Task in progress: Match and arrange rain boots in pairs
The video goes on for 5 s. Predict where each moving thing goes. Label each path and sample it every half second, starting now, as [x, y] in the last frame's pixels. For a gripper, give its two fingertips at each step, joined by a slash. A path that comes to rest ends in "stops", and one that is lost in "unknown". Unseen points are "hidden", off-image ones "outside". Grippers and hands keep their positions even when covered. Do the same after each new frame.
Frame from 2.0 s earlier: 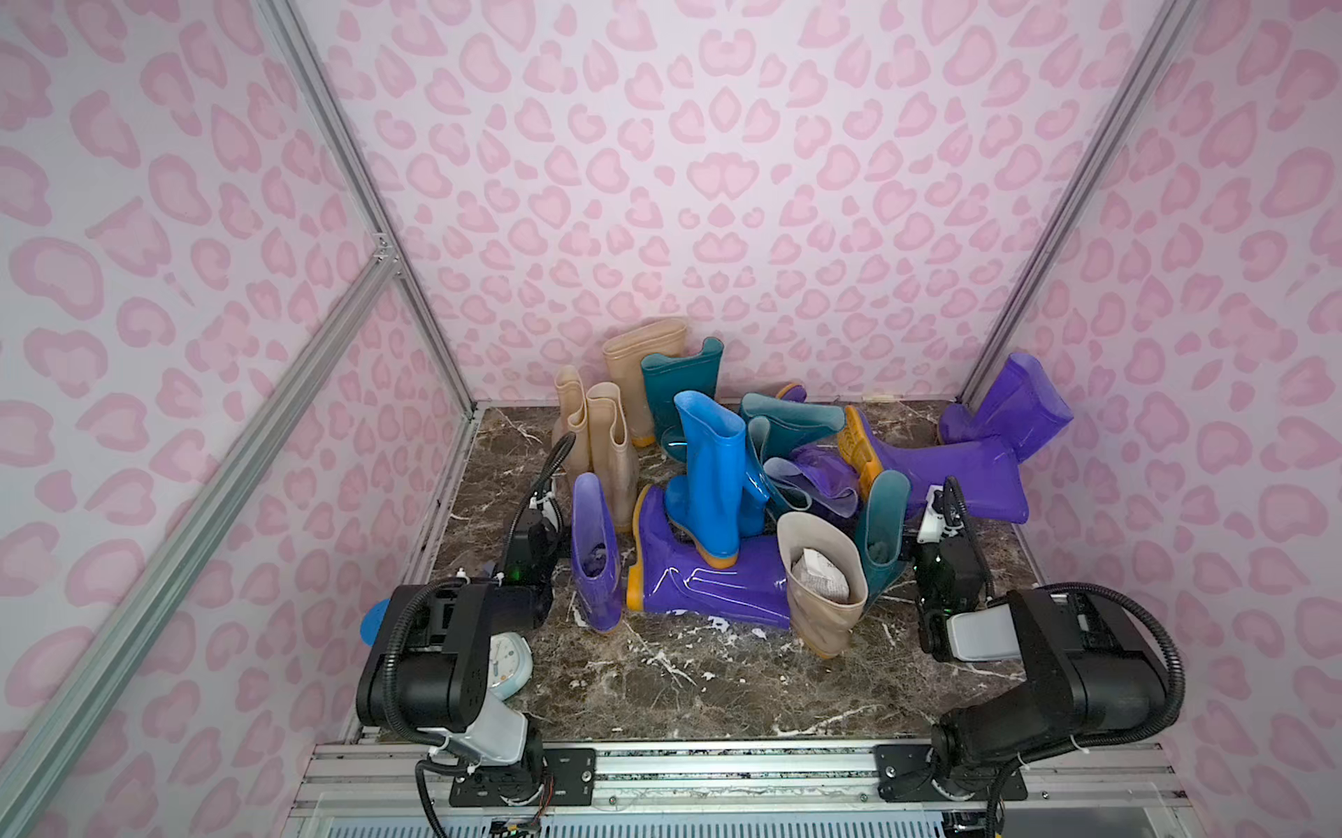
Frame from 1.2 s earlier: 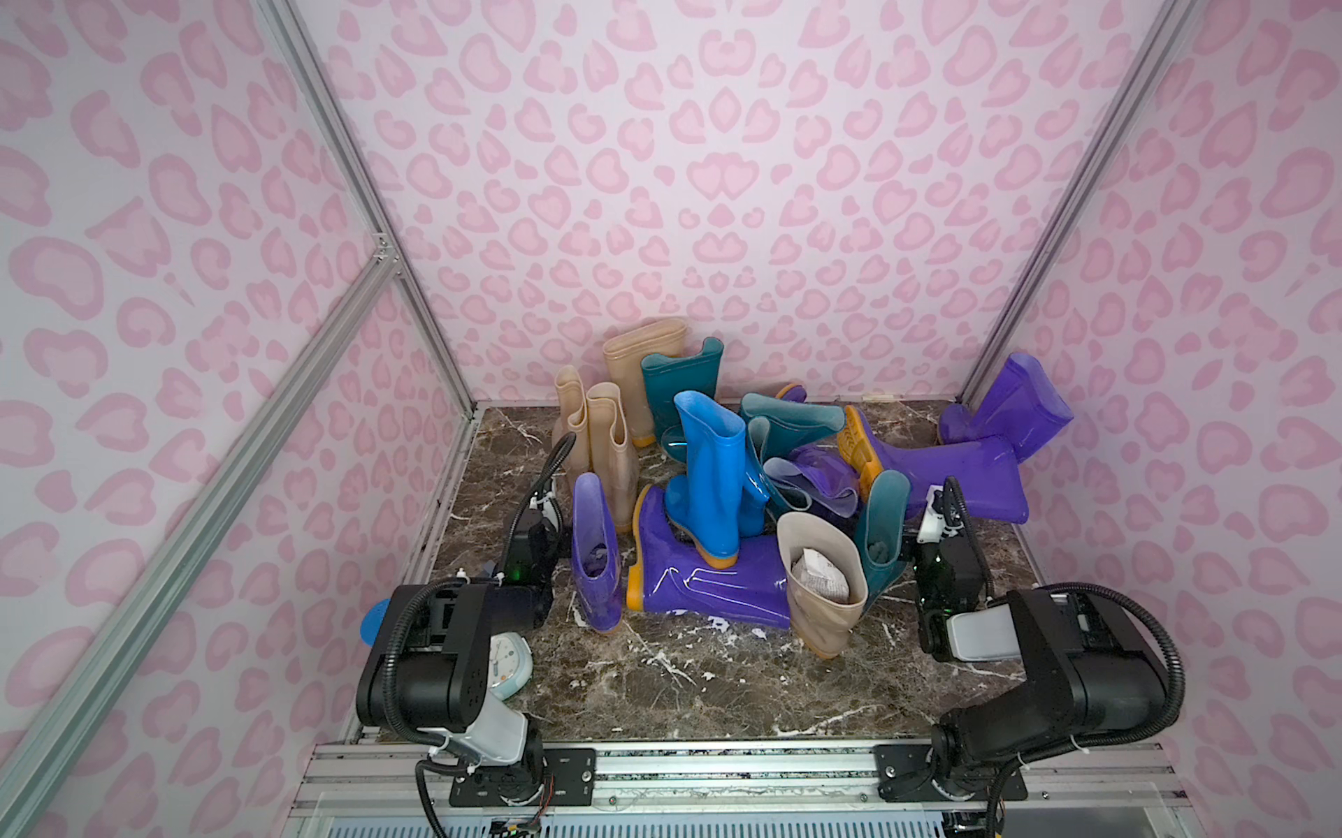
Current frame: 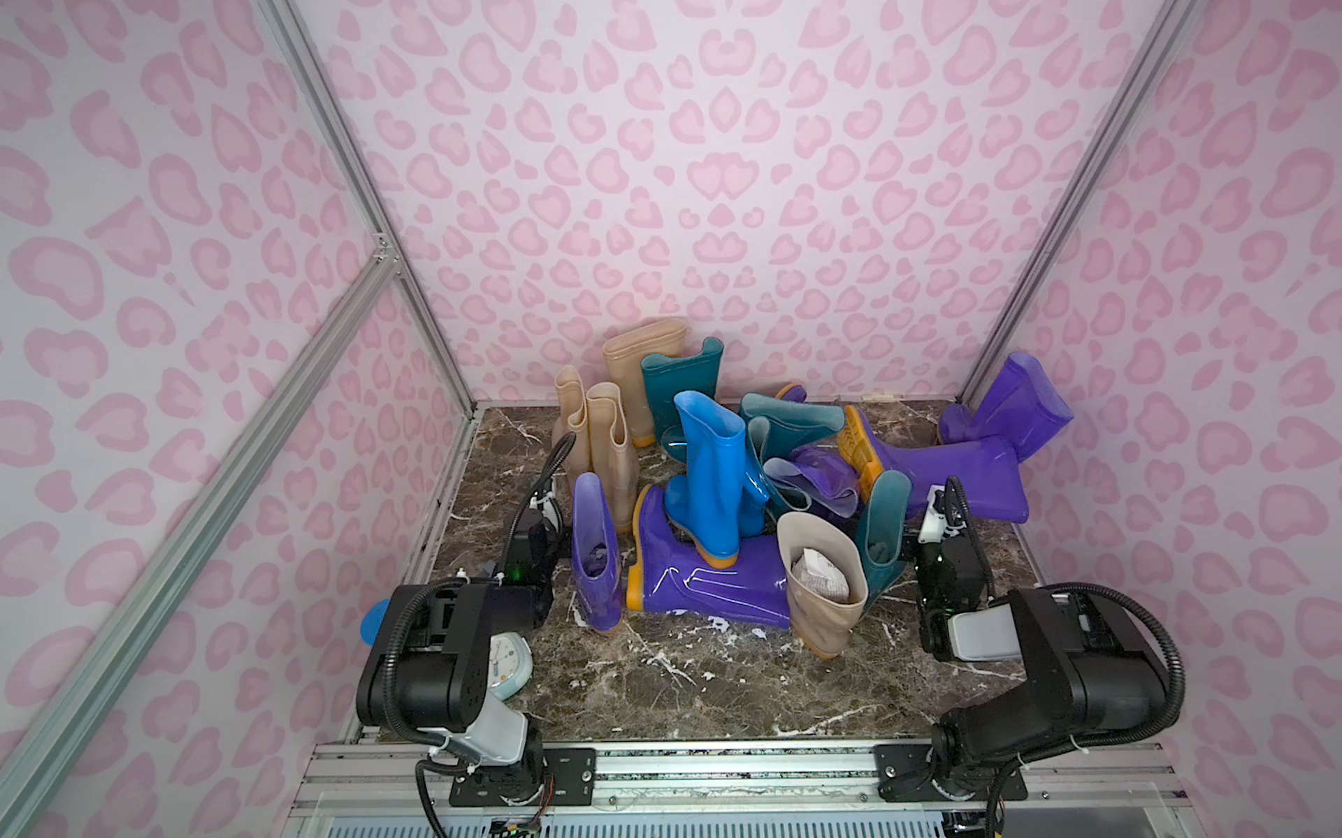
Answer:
beige rain boot: [570, 425] [570, 425] [570, 425] [570, 425] [570, 425] [570, 425] [570, 425] [570, 425] [566, 432] [539, 429] [515, 423]
purple boot with orange sole: [931, 471] [931, 471] [931, 471] [933, 471] [935, 456] [918, 470] [910, 485] stops
robot's left gripper: [535, 511]/[584, 513] [535, 511]/[584, 513] [535, 511]/[585, 513] [535, 509]/[584, 511] [516, 454]/[572, 458] [492, 407]/[557, 405] [492, 410]/[540, 392] [553, 429]/[592, 422] [552, 420]/[555, 420] [520, 386]/[523, 386] [482, 379]/[485, 379]
robot's right gripper: [888, 504]/[943, 509] [888, 504]/[942, 509] [888, 504]/[942, 509] [890, 504]/[944, 509] [907, 469]/[965, 480] [914, 432]/[972, 449] [895, 390]/[925, 401] [847, 387]/[882, 394] [845, 395]/[879, 401] [833, 396]/[865, 400] [829, 383]/[860, 388]

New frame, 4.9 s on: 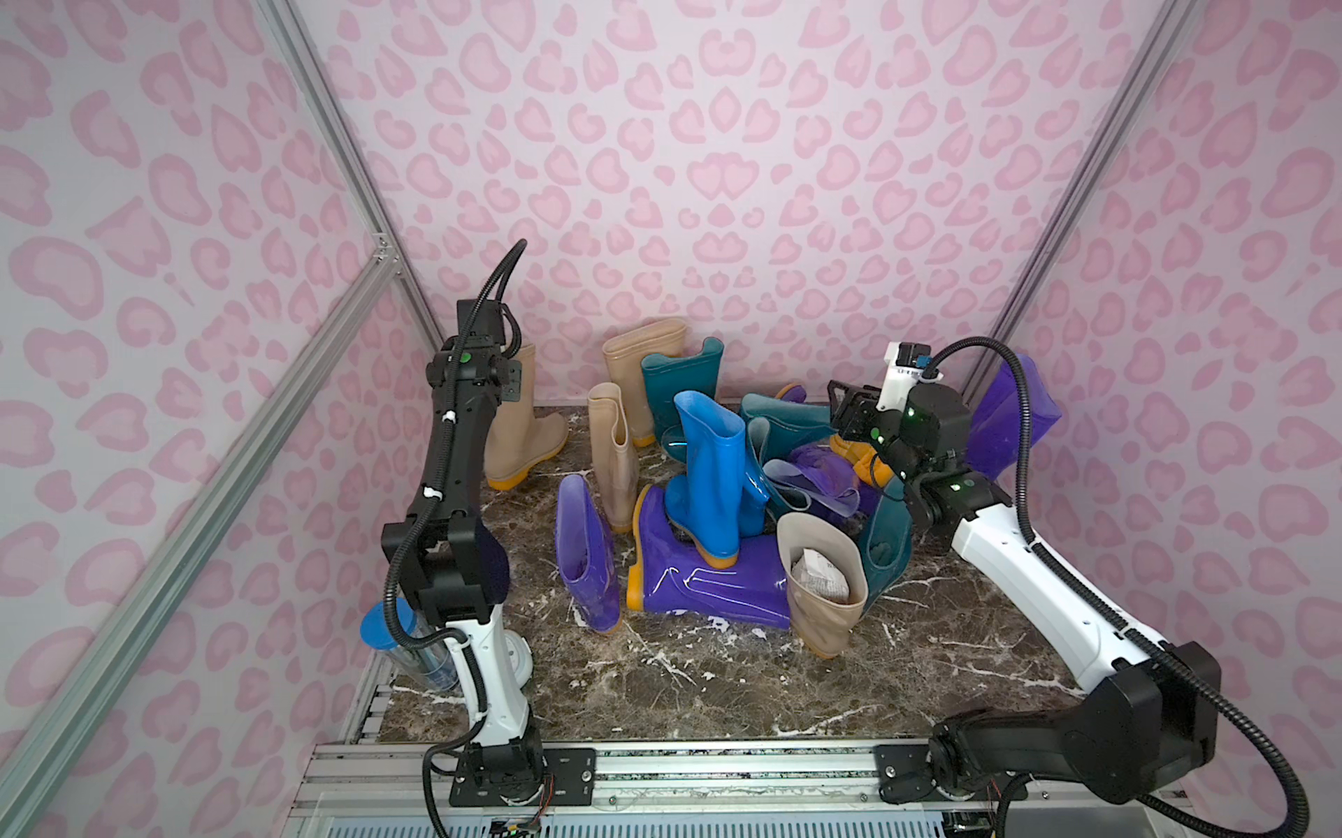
beige rain boot: [518, 425] [497, 411] [491, 429] stops
beige rain boot: [612, 455] [612, 455] [612, 455] [612, 455] [612, 455] [612, 455] [602, 451] [586, 445] [554, 430] [537, 432] [539, 432]
robot's left gripper: [484, 380]/[487, 381] [455, 365]/[458, 365] [468, 406]/[470, 405] [479, 405]/[481, 404] [459, 404]/[505, 390] [564, 396]/[615, 395] [601, 428]/[615, 429] [566, 410]/[569, 411] [530, 379]/[533, 380] [513, 381]/[515, 381] [516, 393]/[521, 393]

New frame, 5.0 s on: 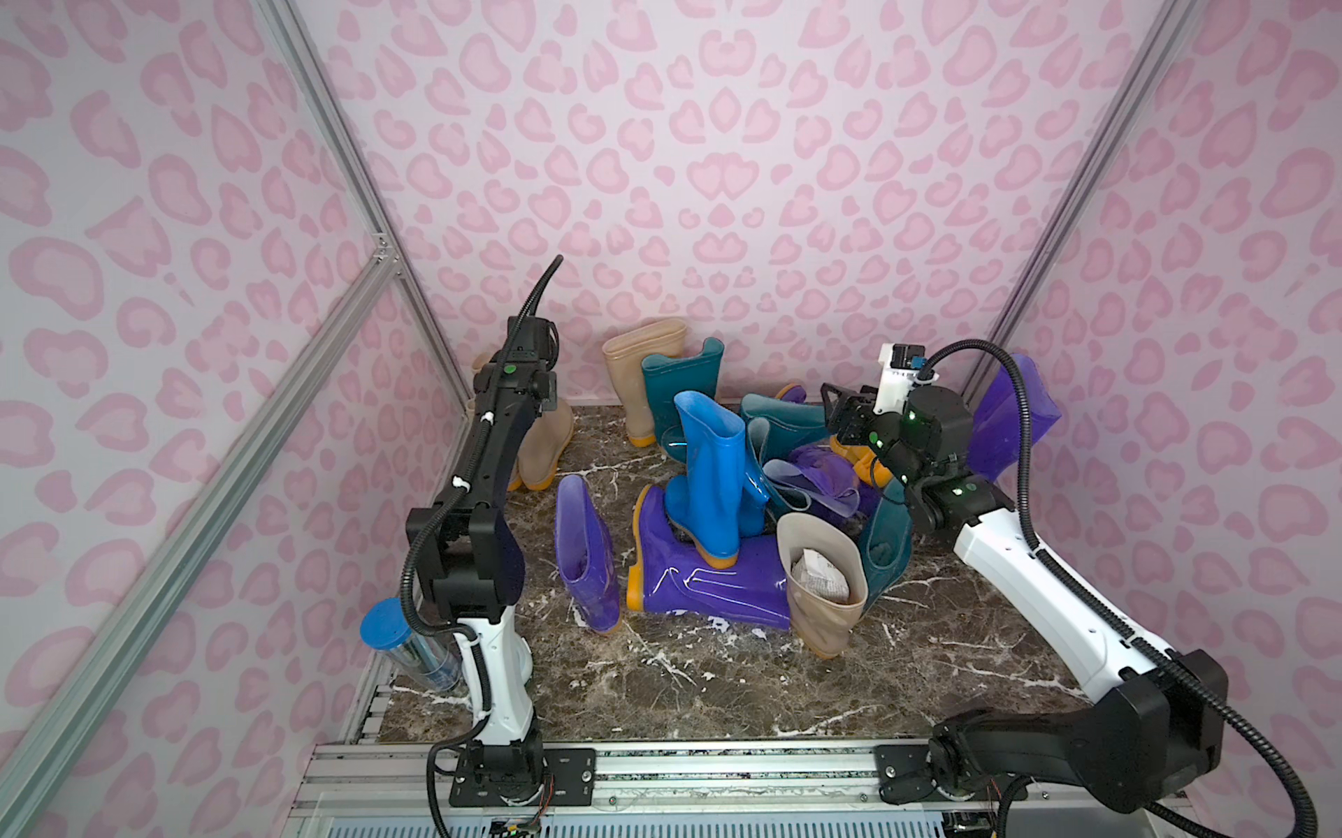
purple rain boot: [585, 551] [585, 551] [585, 551] [585, 551] [585, 552] [585, 557] [571, 551] [558, 544] stops
robot's left gripper: [516, 393]/[521, 393] [502, 362]/[553, 356] [546, 436]/[592, 431] [552, 443]/[599, 439] [554, 523]/[605, 518] [569, 530]/[570, 530] [526, 492]/[529, 492] [521, 498]/[524, 498] [508, 509]/[540, 507] [507, 507]/[560, 502] [513, 513]/[516, 512]
robot's right gripper: [825, 386]/[861, 388] [835, 380]/[879, 384] [833, 374]/[857, 377] [804, 373]/[844, 375] [767, 421]/[810, 412] [765, 445]/[809, 432] [764, 438]/[807, 426] [757, 433]/[798, 422] [759, 427]/[800, 417] stops

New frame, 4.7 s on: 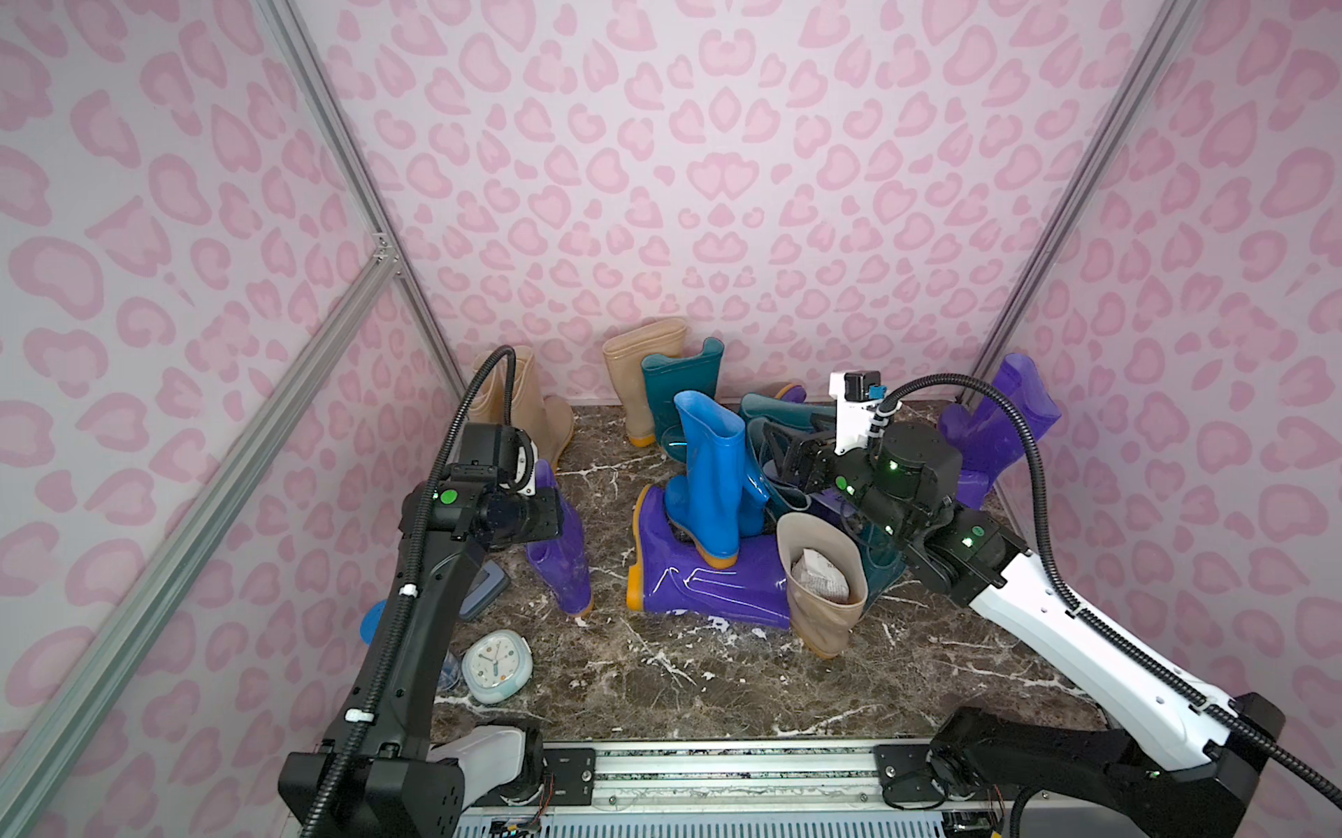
purple rain boot: [556, 541] [550, 540] [544, 539] [537, 537] [529, 532] [527, 532] [525, 544] [518, 545] stops
robot's left gripper: [532, 521]/[562, 516] [500, 505]/[503, 505] [509, 505]/[512, 505] [511, 505]/[514, 505] [519, 495]/[522, 495] [510, 499]/[513, 499] [504, 510]/[507, 510] [476, 481]/[534, 479] [538, 459]/[593, 473] [698, 561]/[721, 590] [747, 585]/[774, 620]
robot's right gripper: [765, 426]/[809, 417] [765, 426]/[807, 416] [768, 433]/[809, 422] [766, 440]/[807, 429] [763, 441]/[803, 430] [761, 442]/[801, 431] [760, 443]/[798, 433] [765, 439]/[805, 429] [780, 423]/[820, 416] [822, 420]/[858, 421] [836, 432]/[875, 435]

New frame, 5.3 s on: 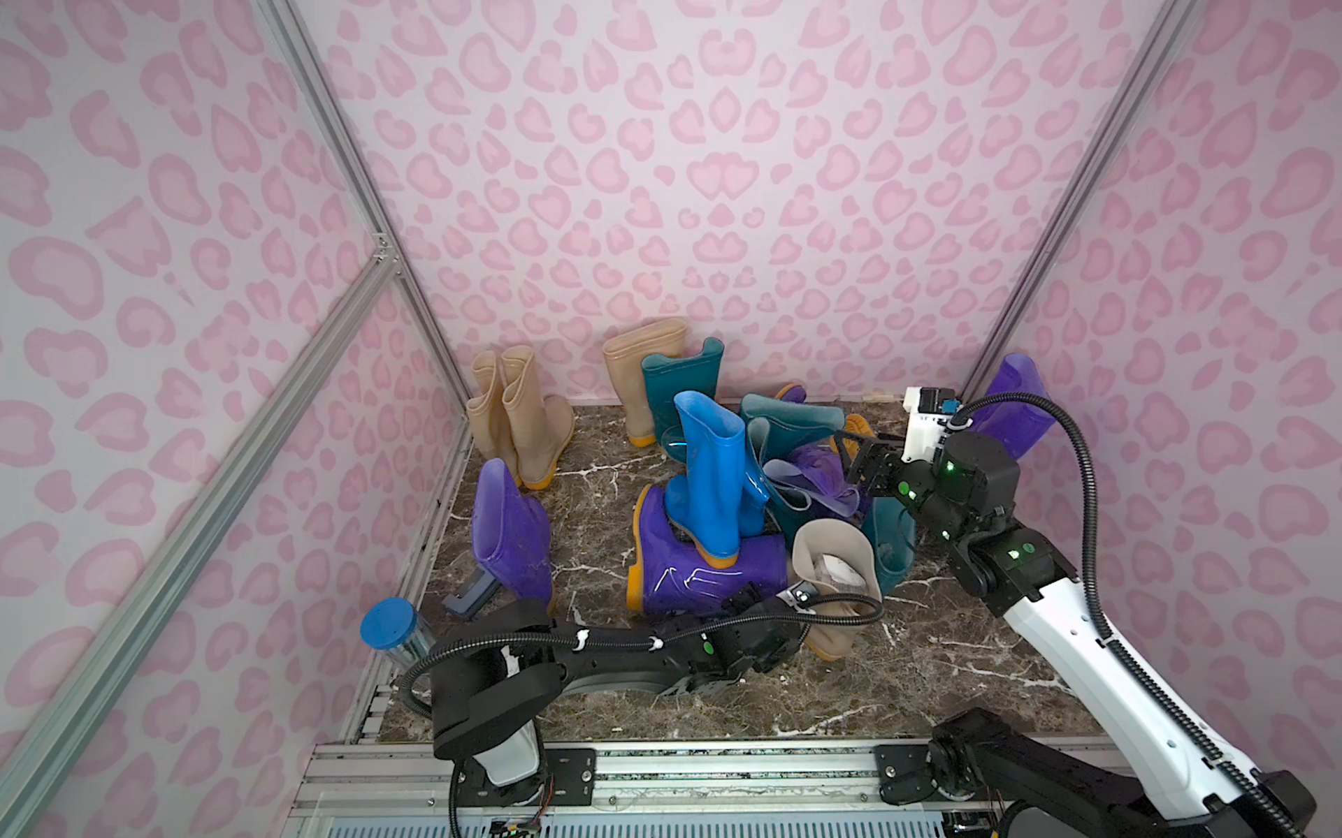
glossy purple boot with yellow sole: [702, 570] [702, 570] [702, 570] [702, 570] [702, 570] [702, 570] [699, 572] [684, 582] [668, 591] [656, 595] [636, 612]
robot's left gripper: [762, 594]/[788, 632] [756, 610]/[775, 653] [764, 616]/[766, 621] [758, 607]/[762, 616] [728, 593]/[756, 640] [734, 598]/[753, 644] [746, 600]/[747, 602] [732, 580]/[734, 582] [703, 603]/[704, 605] [690, 606]/[691, 608] [650, 583]/[652, 585]
robot's right gripper: [837, 434]/[876, 436] [831, 438]/[869, 441] [834, 433]/[872, 436] [835, 431]/[873, 433] [839, 425]/[877, 427] [841, 429]/[880, 431] [841, 430]/[881, 432] [834, 424]/[872, 424] [720, 449]/[762, 434] [682, 455]/[706, 447] [727, 437]/[729, 437]

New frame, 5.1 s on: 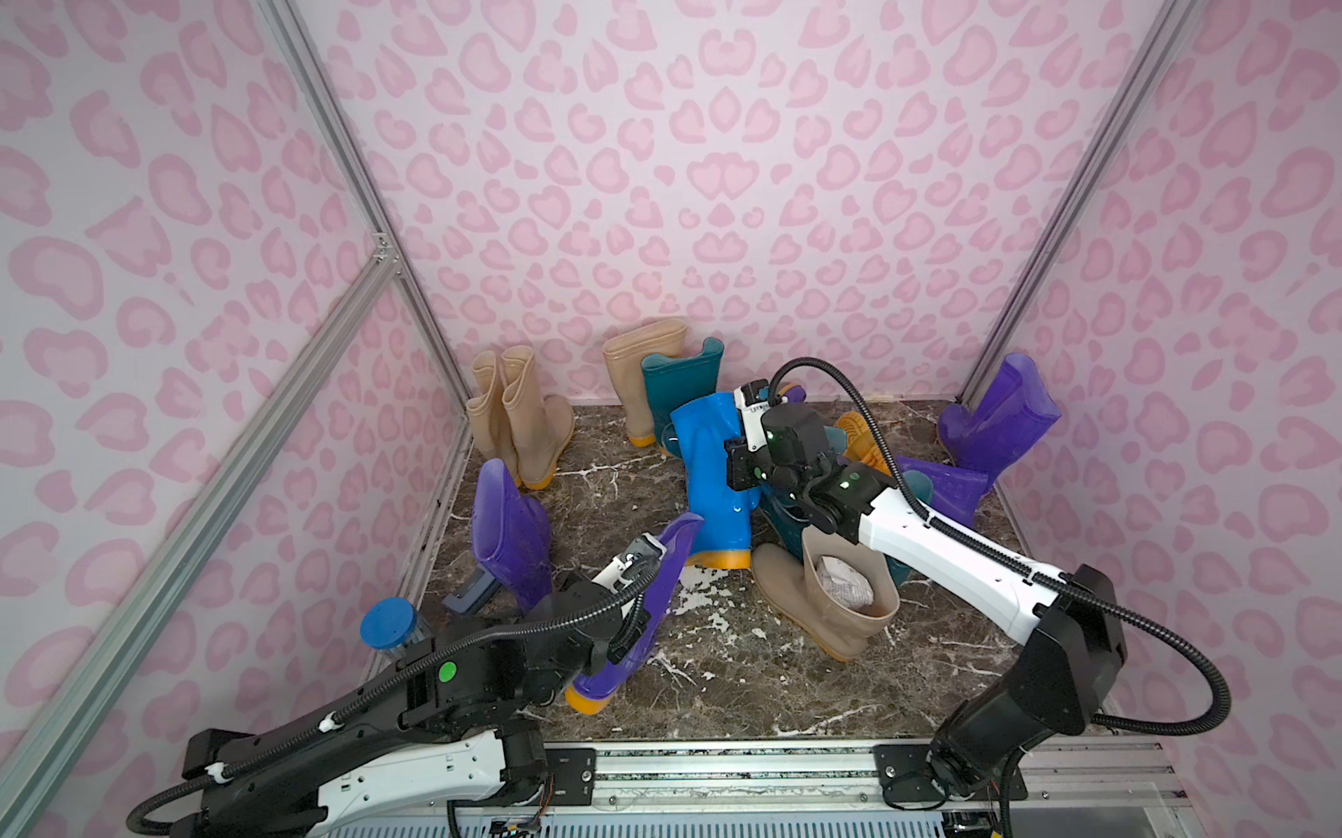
glossy purple boot with yellow sole: [631, 616] [627, 569] [614, 536] [611, 532] [629, 551] [629, 576] [625, 595] [620, 599] [608, 581] [591, 546] [581, 538]
blue rain boot: [715, 484] [726, 521] [724, 542] [720, 556] [738, 578] stops
robot's left gripper: [640, 573]/[642, 574] [636, 515]/[639, 517] [612, 505]/[614, 506] [606, 486]/[608, 487] [610, 514]/[613, 514] [598, 539]/[641, 551] [611, 531]/[664, 552] [602, 555]/[645, 570] [602, 518]/[605, 519] [582, 499]/[585, 499] [558, 499]/[561, 498]
robot's right gripper: [726, 445]/[728, 444] [733, 502]/[754, 494] [725, 501]/[743, 493] [717, 522]/[719, 522] [712, 523]/[743, 506] [671, 481]/[707, 460] [704, 451]/[743, 432] [740, 449]/[779, 435] stops

